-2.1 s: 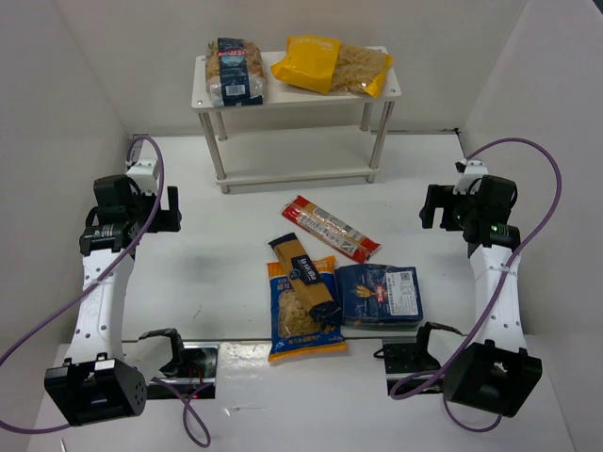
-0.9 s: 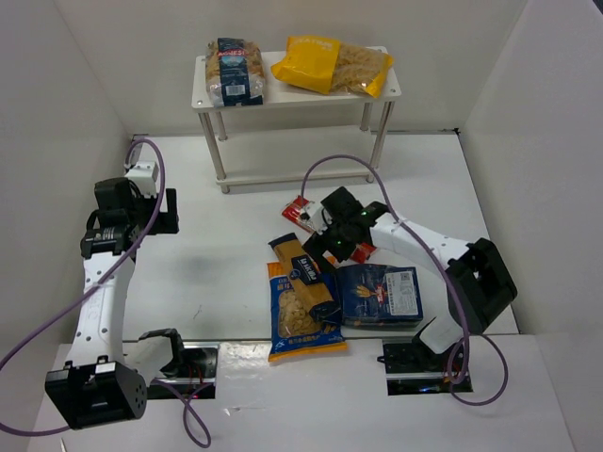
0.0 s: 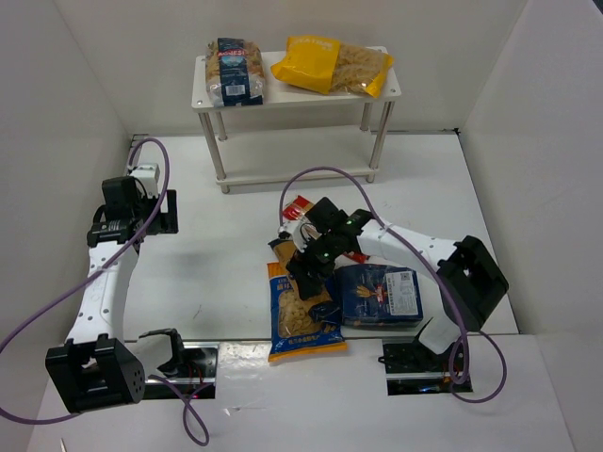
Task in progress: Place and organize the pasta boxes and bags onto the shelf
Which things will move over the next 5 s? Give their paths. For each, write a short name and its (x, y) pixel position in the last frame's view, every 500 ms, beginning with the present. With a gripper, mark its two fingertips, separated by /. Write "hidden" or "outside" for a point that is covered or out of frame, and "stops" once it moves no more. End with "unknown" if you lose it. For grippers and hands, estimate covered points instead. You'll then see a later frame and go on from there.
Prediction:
yellow and dark blue spaghetti pack: (304, 277) (292, 267) (289, 260) (290, 255) (299, 253) (307, 248) (308, 248) (308, 247) (307, 242) (306, 235) (312, 208)
robot's right gripper: (300, 297)/(311, 275) (288, 288)/(305, 266) (287, 276)/(301, 260) (292, 265)/(299, 257) (302, 260)/(309, 252) (300, 238)/(306, 232) (291, 246)/(309, 222) (311, 264)/(327, 239) (310, 259)/(315, 250) (311, 242)/(317, 232) (317, 215)/(326, 207)

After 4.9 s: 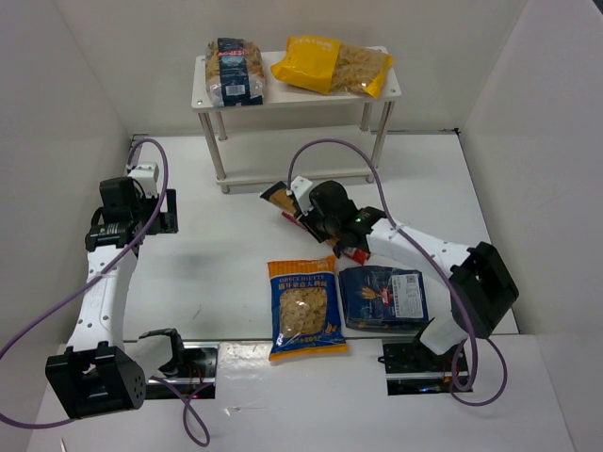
yellow and dark blue spaghetti pack: (307, 218) (323, 186) (338, 185) (336, 175) (336, 170) (341, 164) (343, 159) (339, 159) (336, 151) (338, 151) (343, 149)
robot's right gripper: (311, 227)/(318, 218) (325, 197)/(336, 192) (335, 193)/(346, 190) (335, 178)/(346, 174) (340, 181)/(350, 177) (346, 179)/(354, 173) (347, 167)/(354, 161) (343, 167)/(348, 161) (341, 159)/(347, 153) (343, 160)/(350, 156) (347, 156)/(354, 152)

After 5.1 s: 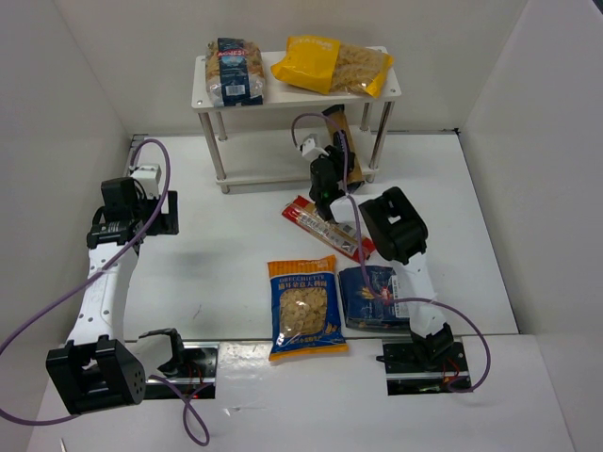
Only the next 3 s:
robot's right gripper: (347, 156)/(354, 151) (345, 151)/(358, 144) (344, 150)/(359, 141) (311, 179)/(330, 165) (330, 197)/(359, 178) (442, 191)/(477, 198) (435, 199)/(470, 205)

